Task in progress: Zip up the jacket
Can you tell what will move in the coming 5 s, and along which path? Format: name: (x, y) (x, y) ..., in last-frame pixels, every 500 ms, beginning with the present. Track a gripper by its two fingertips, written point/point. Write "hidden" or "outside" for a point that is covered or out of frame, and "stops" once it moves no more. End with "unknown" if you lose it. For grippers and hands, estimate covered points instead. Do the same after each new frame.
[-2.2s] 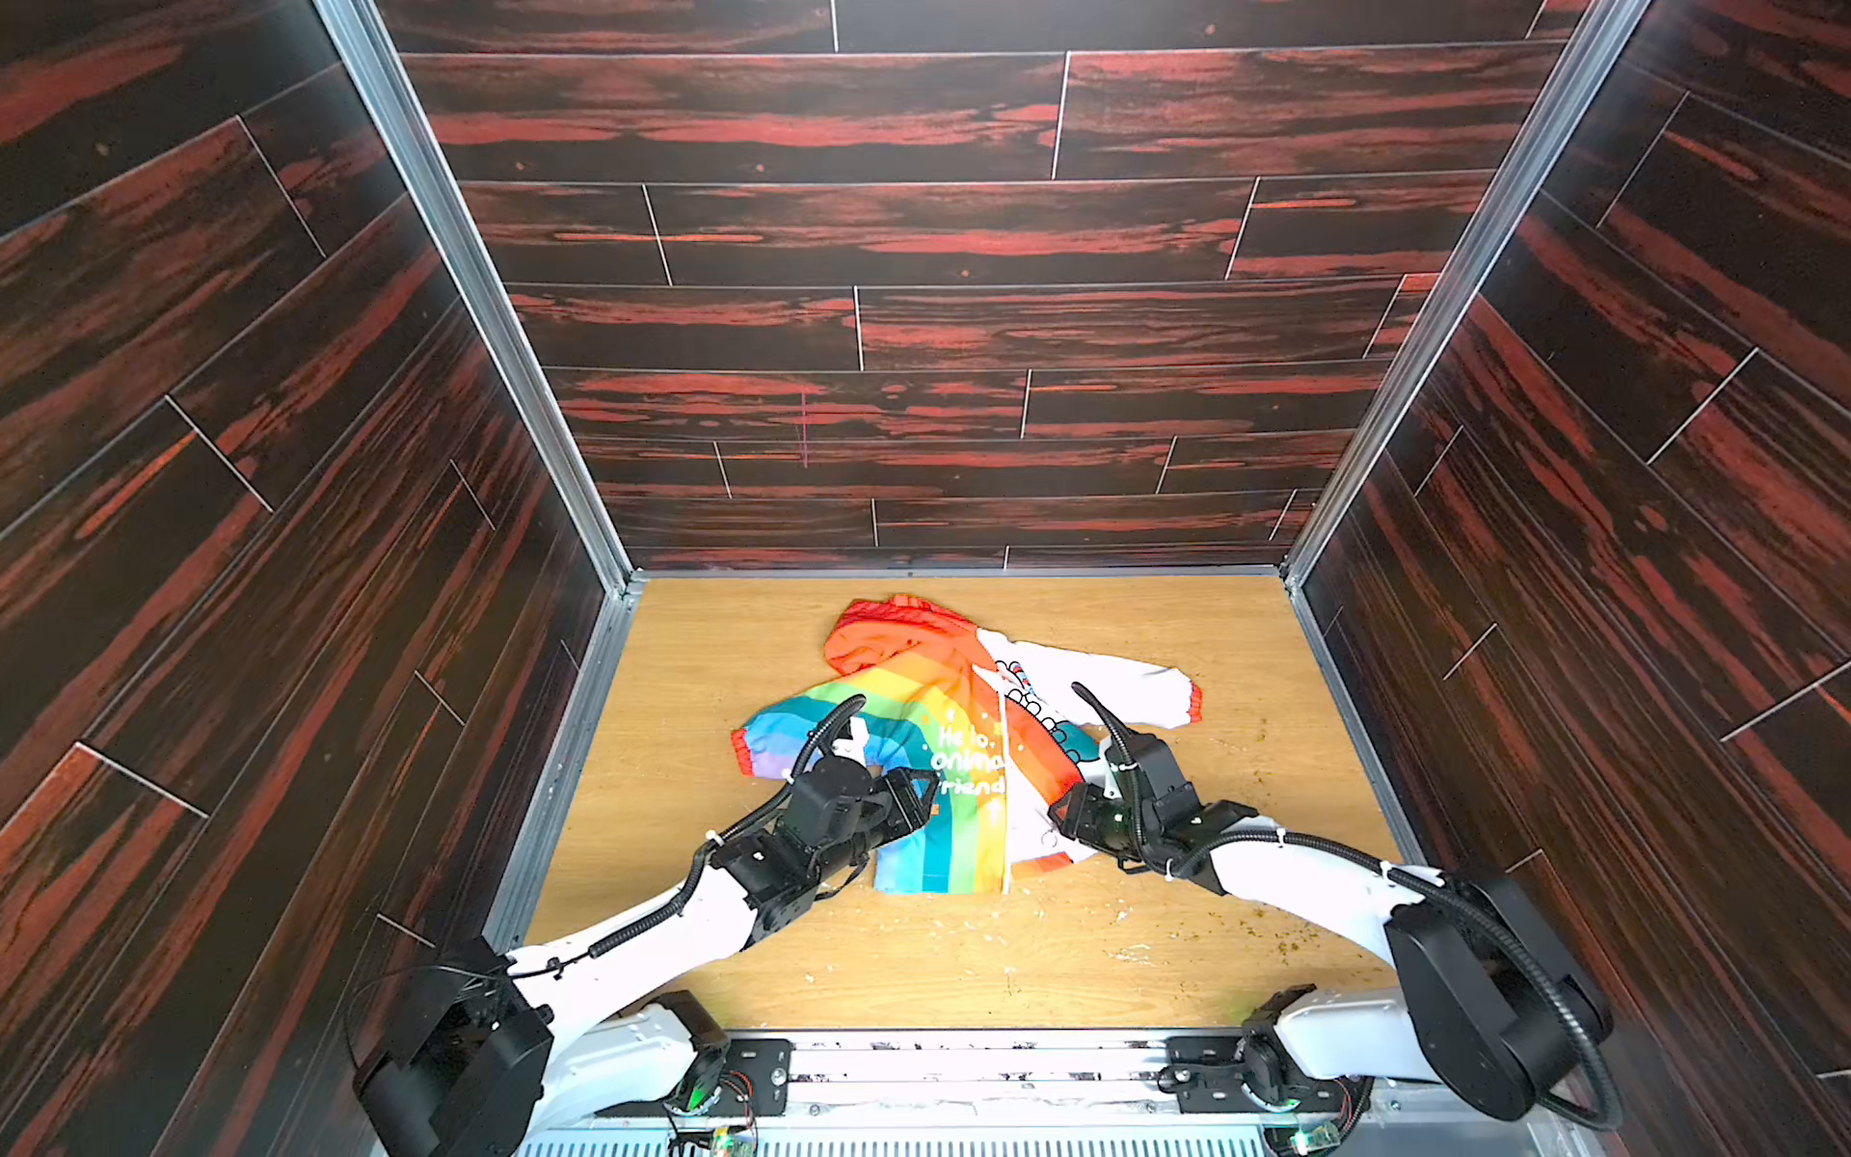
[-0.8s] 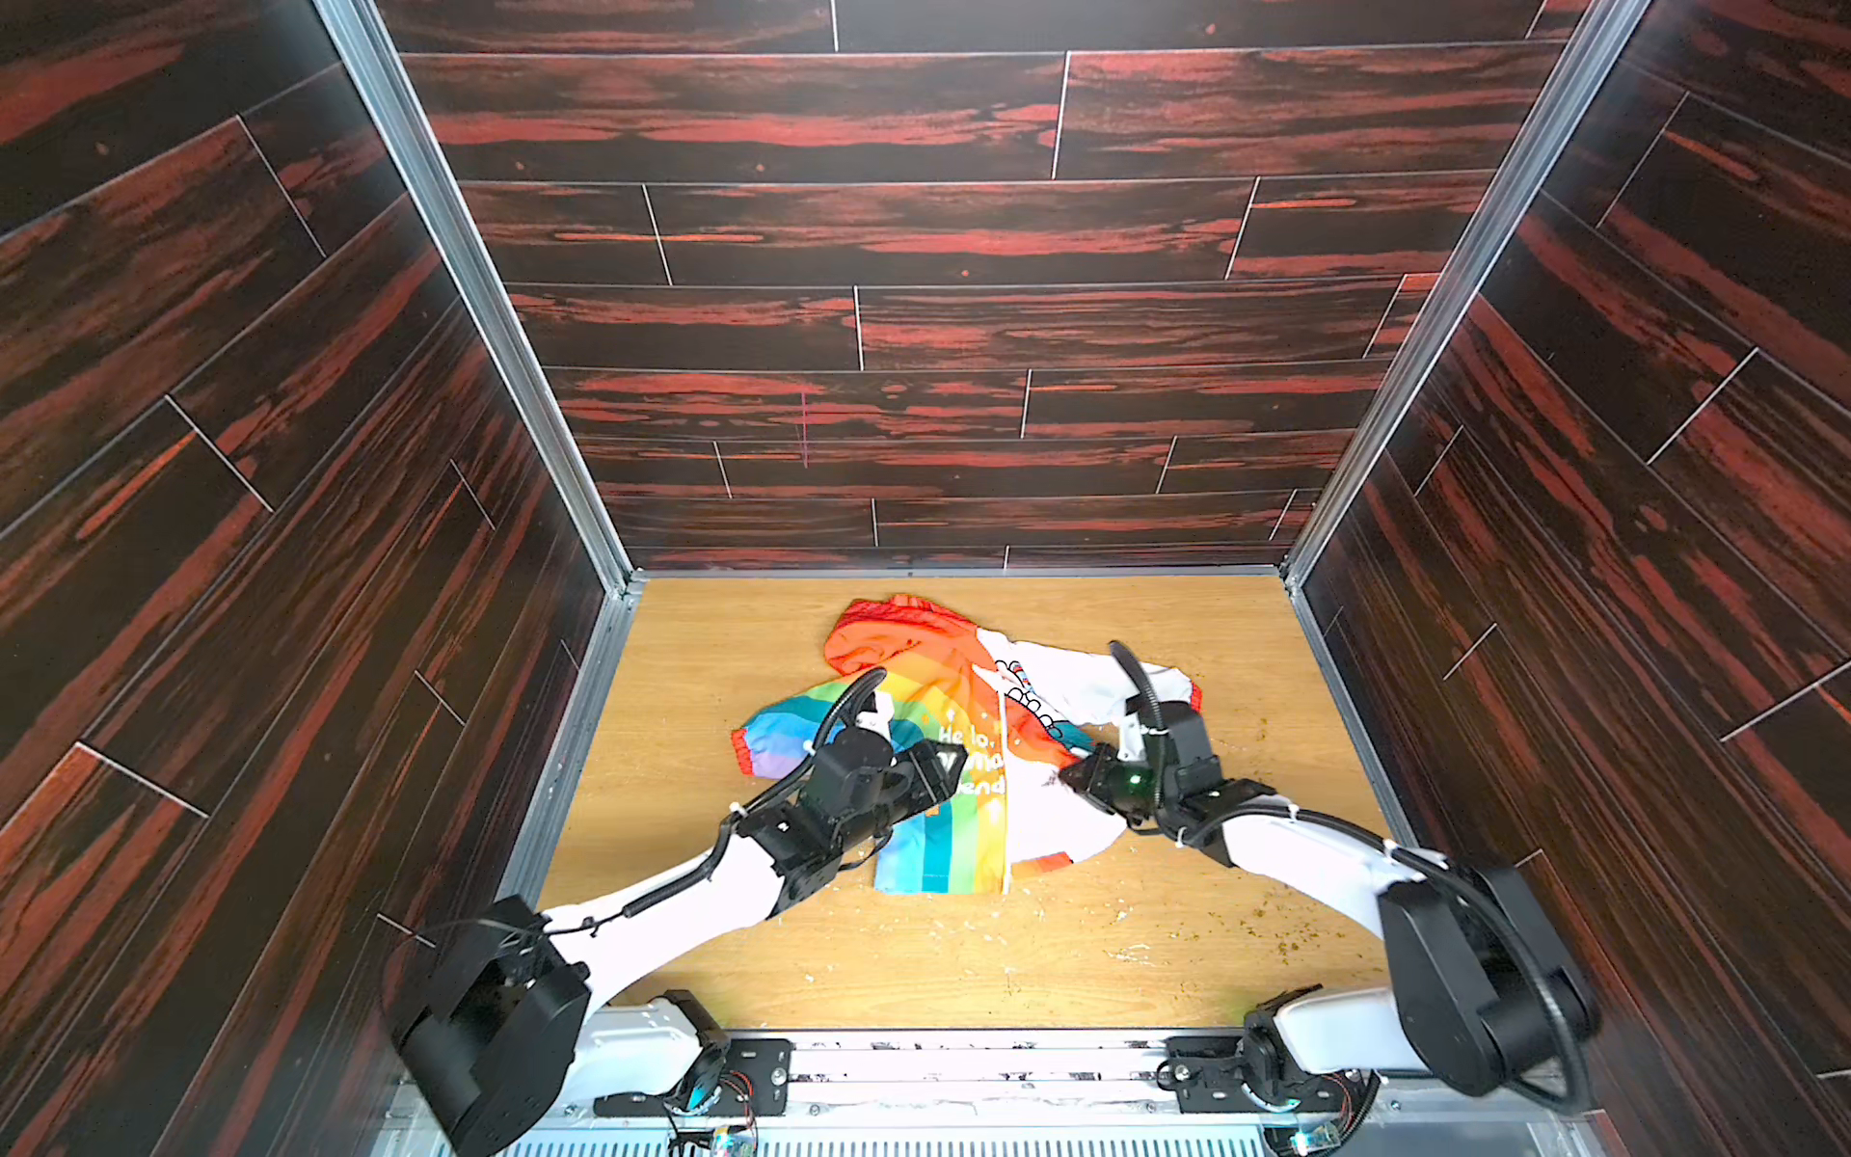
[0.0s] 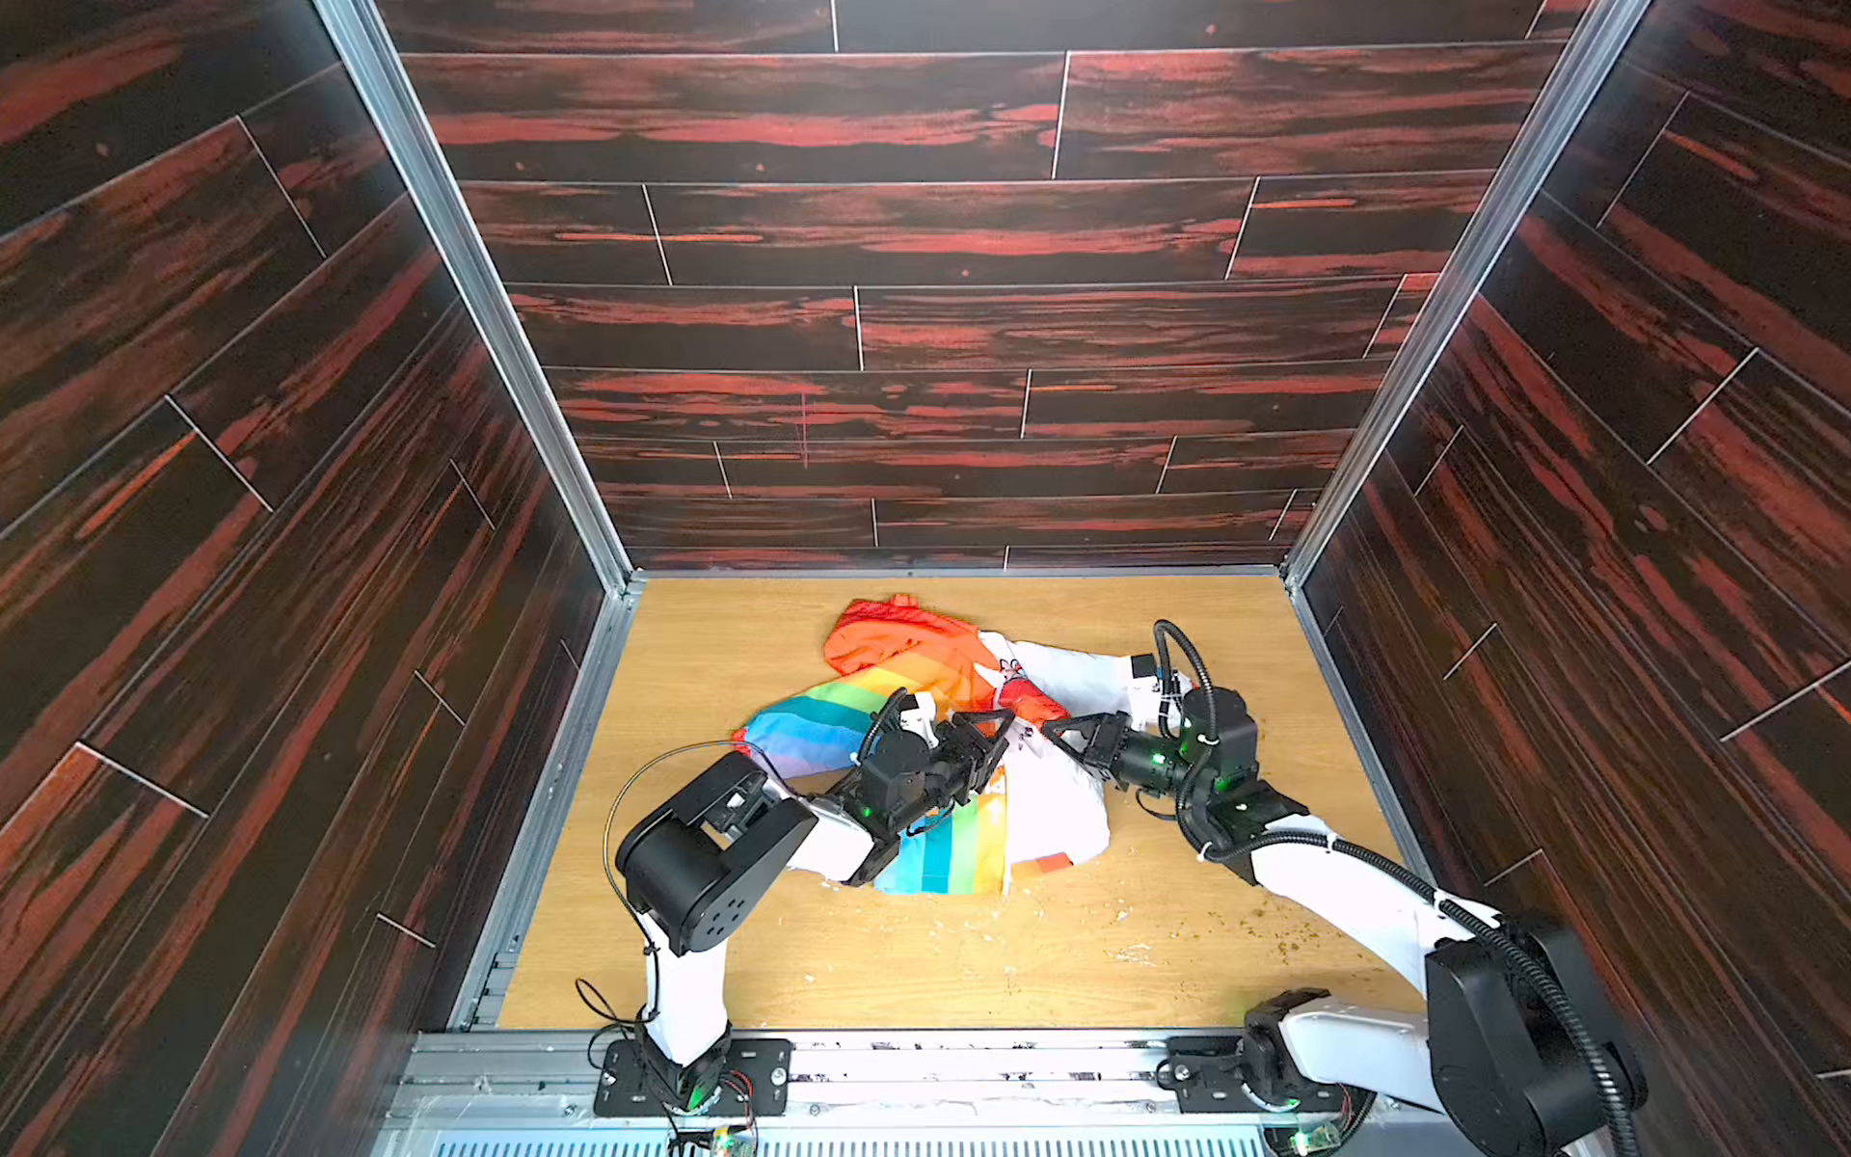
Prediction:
robot's left gripper: (1007, 741)/(1014, 716) (1028, 716)/(1028, 691) (1032, 727)/(1031, 701) (1039, 715)/(1036, 690) (1023, 712)/(1022, 707) (1022, 703)/(1022, 702) (1025, 700)/(1026, 700) (1018, 719)/(1019, 718) stops
robot's right gripper: (1043, 728)/(1044, 728) (1036, 727)/(1036, 727) (1036, 727)/(1036, 727) (1036, 727)/(1036, 727) (1037, 738)/(1037, 738) (1034, 741)/(1049, 753) (1031, 746)/(1042, 755) (1009, 736)/(1017, 742) (1007, 747)/(1011, 750) stops

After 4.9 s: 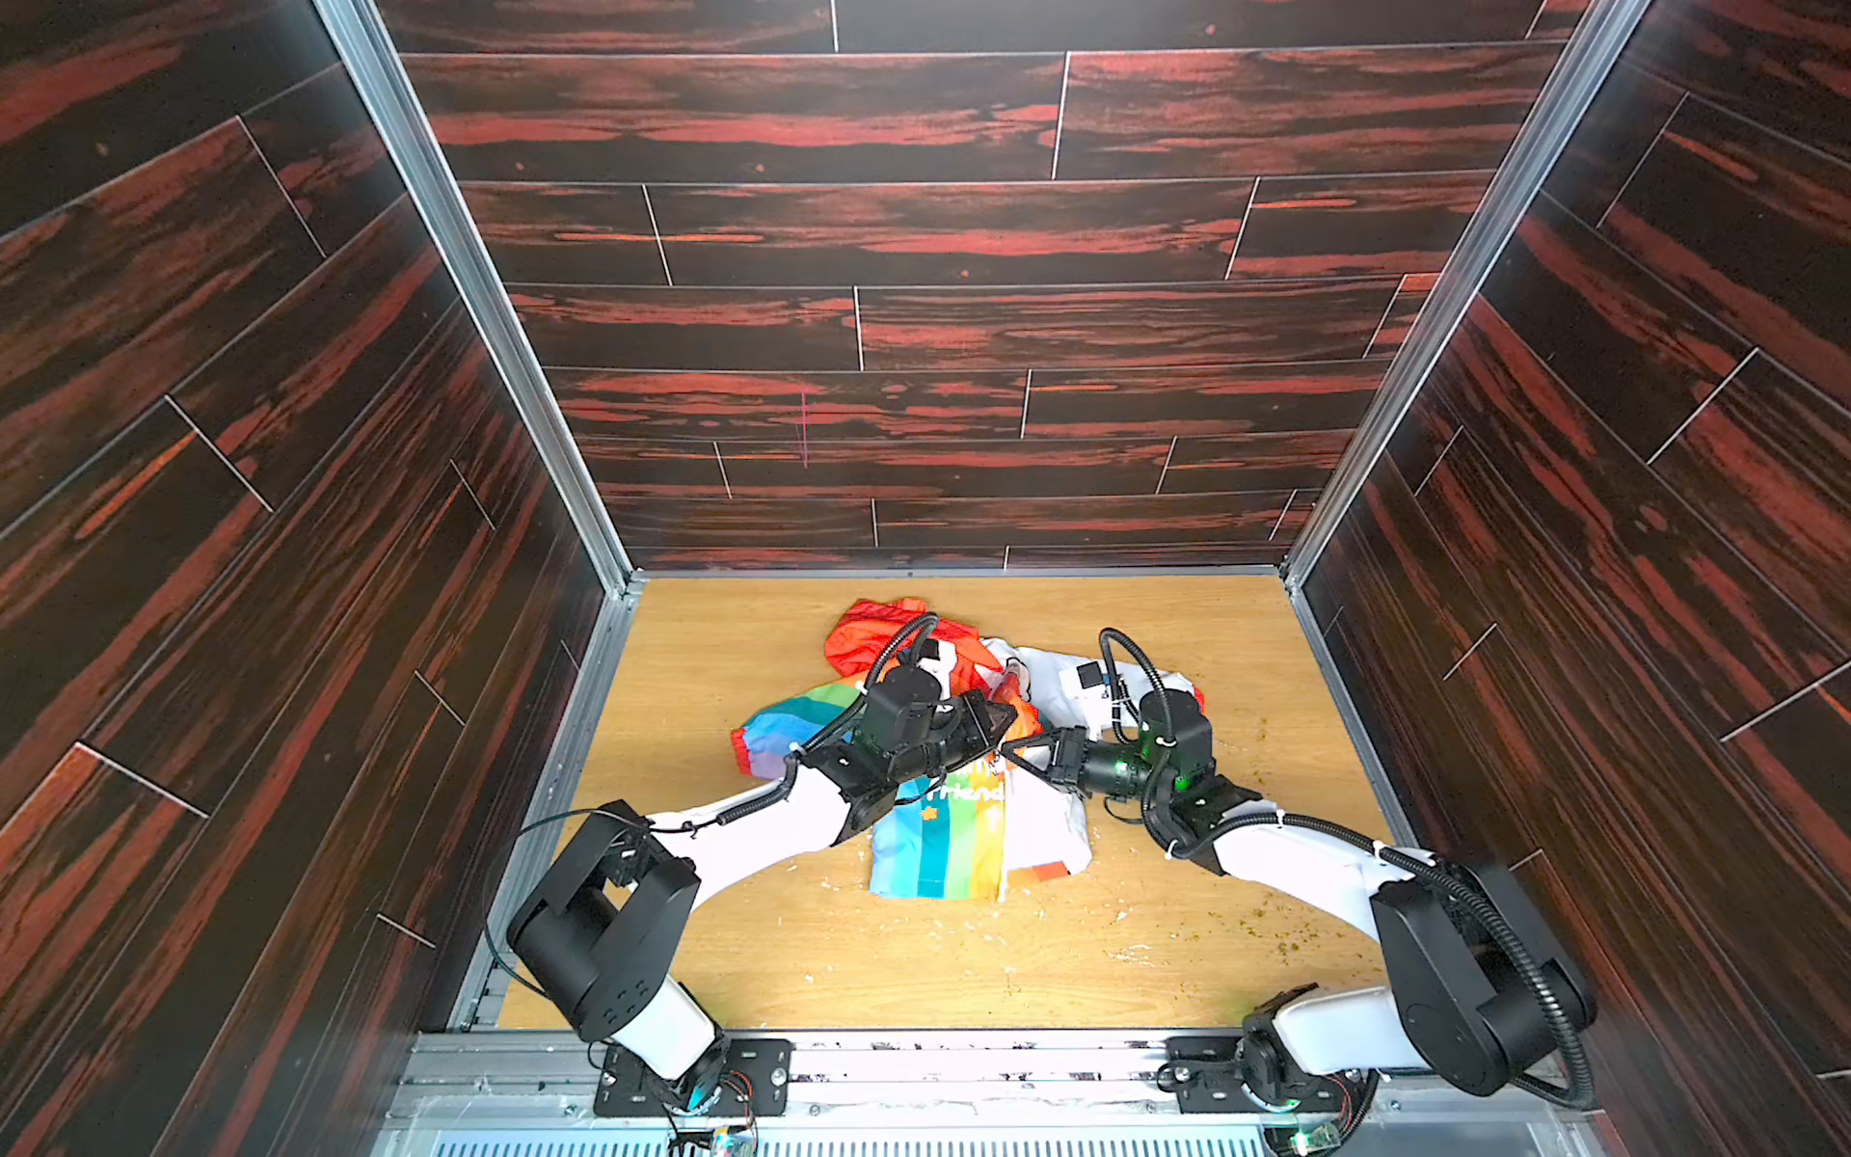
robot's left gripper: (1016, 714)/(1017, 714) (1014, 713)/(1015, 712) (1013, 714)/(1014, 713) (977, 714)/(994, 702) (941, 855)/(961, 840) (990, 920)/(1013, 900) (978, 905)/(1000, 885) (988, 882)/(1001, 871) (1000, 879)/(1011, 868) stops
robot's right gripper: (1002, 750)/(1003, 750) (1000, 748)/(1002, 749) (1000, 751)/(1001, 752) (1002, 756)/(1002, 757) (1032, 774)/(1033, 775) (1052, 822)/(1053, 822) stops

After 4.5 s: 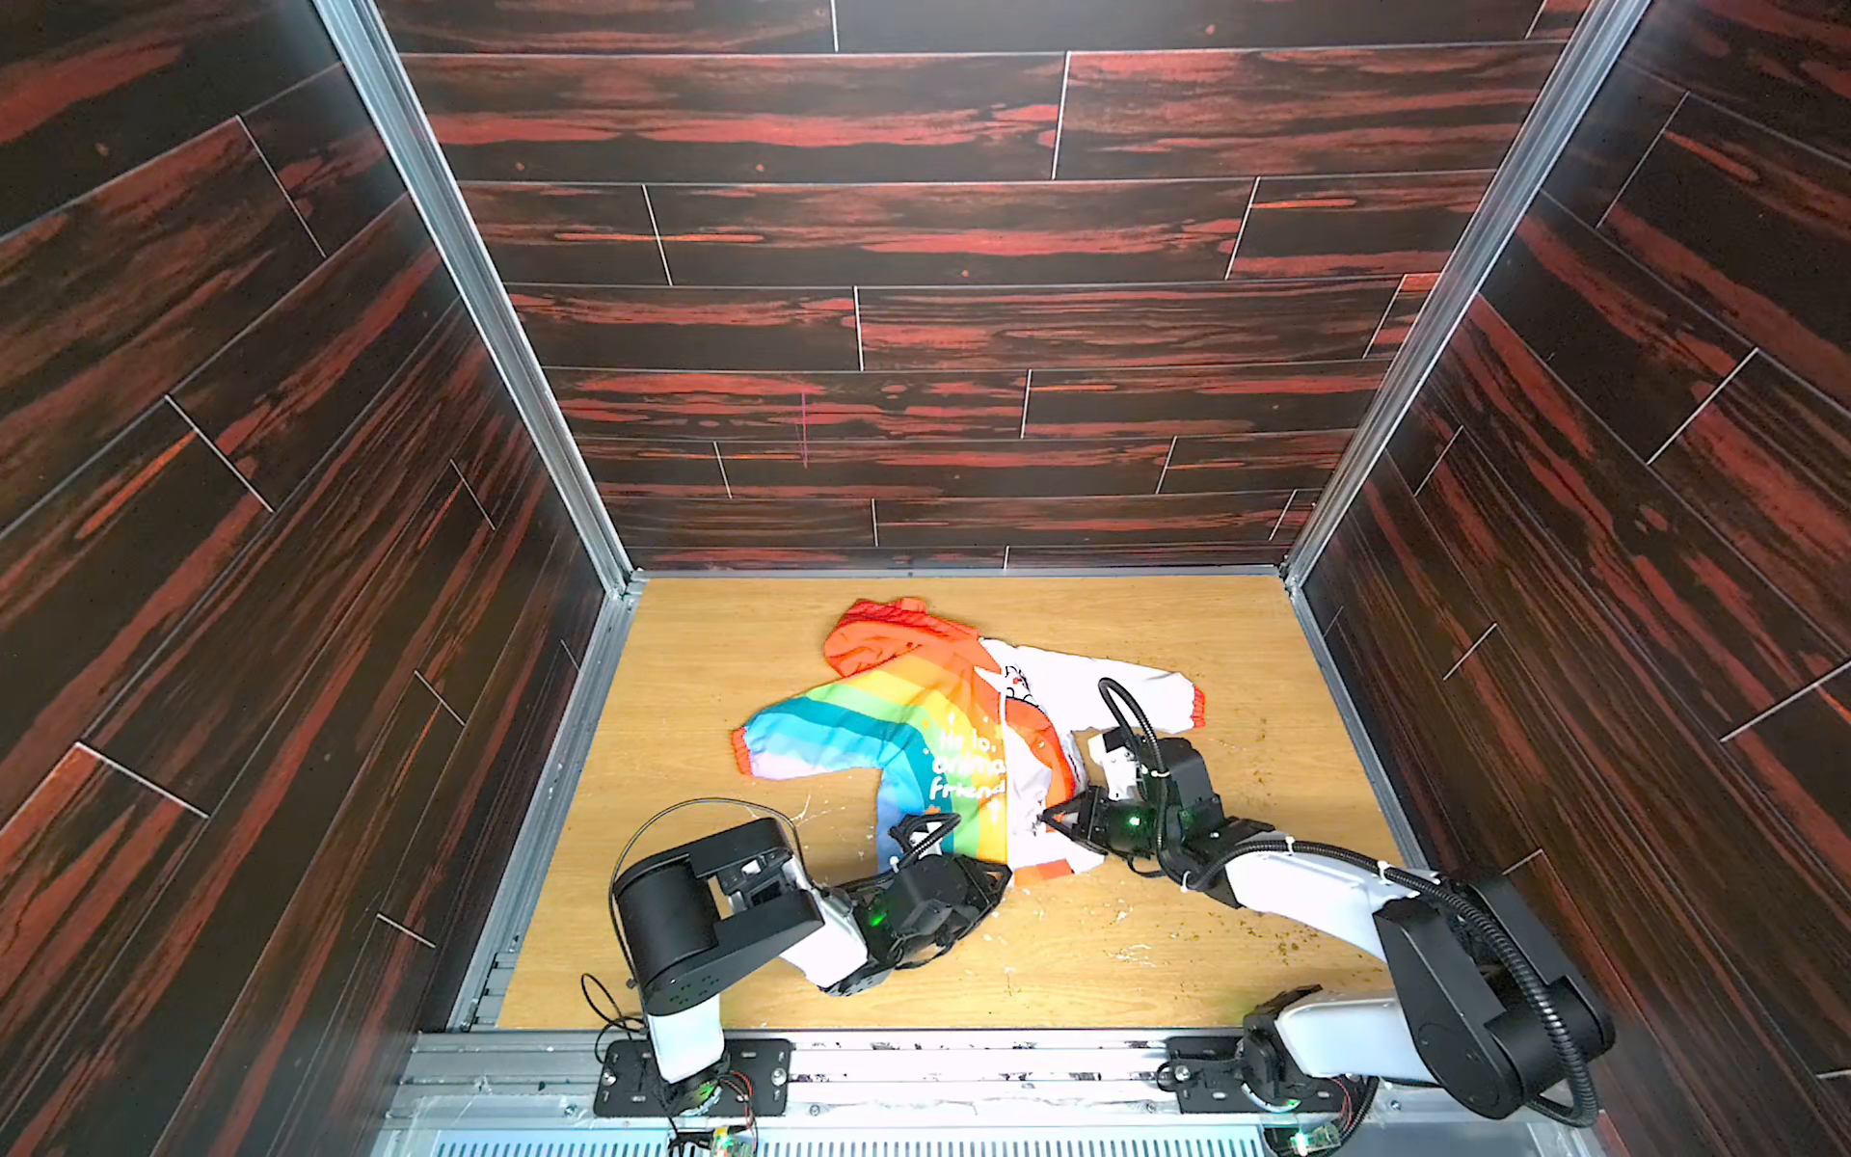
rainbow and white hooded jacket: (960, 735) (960, 735) (963, 739) (969, 749) (980, 758) (992, 759) (1006, 749) stops
robot's left gripper: (1001, 880)/(1009, 872) (1004, 880)/(1008, 876) (1000, 830)/(1001, 829) (966, 740)/(967, 740) (941, 702)/(943, 702) (991, 652)/(992, 653) (1004, 638)/(1005, 638) (1026, 636)/(1026, 636) stops
robot's right gripper: (1044, 817)/(1045, 818) (1044, 817)/(1045, 818) (1051, 792)/(1051, 793) (1041, 750)/(1042, 750) (1021, 739)/(1022, 738) (1041, 690)/(1041, 690) (1044, 667)/(1043, 666) (1045, 662)/(1044, 662) stops

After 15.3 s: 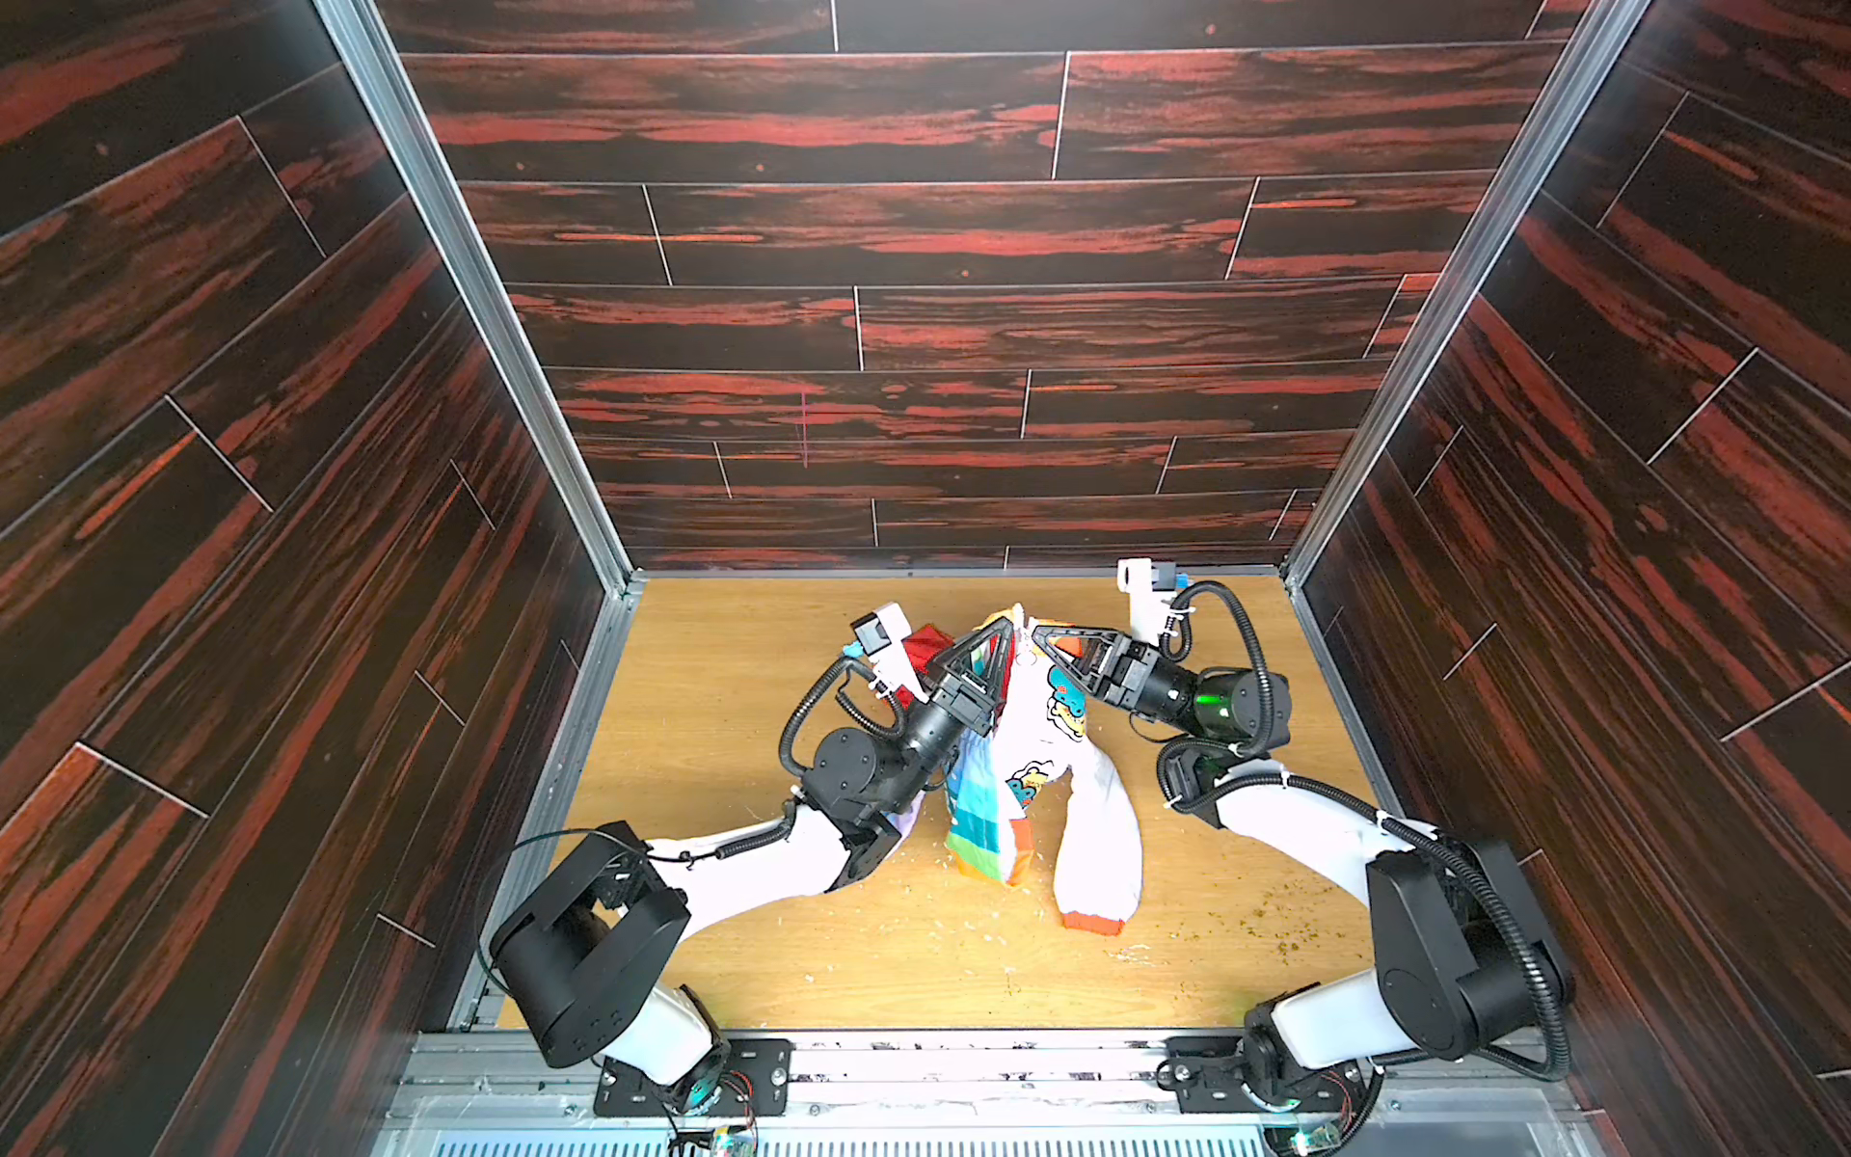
robot's left gripper: (1009, 622)/(1010, 623) (1009, 626)/(1010, 626) (1011, 630)/(1012, 630) (1012, 635)/(1012, 635) (1006, 645)/(1006, 646) (1006, 653)/(1007, 654) (1007, 655)/(1008, 656) (1007, 656)/(1008, 656) (1005, 668)/(1006, 668) (1007, 672)/(1008, 672) (1013, 720)/(1014, 720)
robot's right gripper: (1034, 632)/(1033, 632) (1034, 632)/(1033, 632) (1033, 632)/(1033, 632) (1033, 631)/(1032, 631) (1029, 632)/(1029, 632) (1026, 634)/(1026, 634) (1025, 632)/(1024, 632) (1025, 633)/(1024, 633) (1020, 640)/(1020, 640) (1019, 643)/(1019, 643) (1026, 686)/(1028, 691)

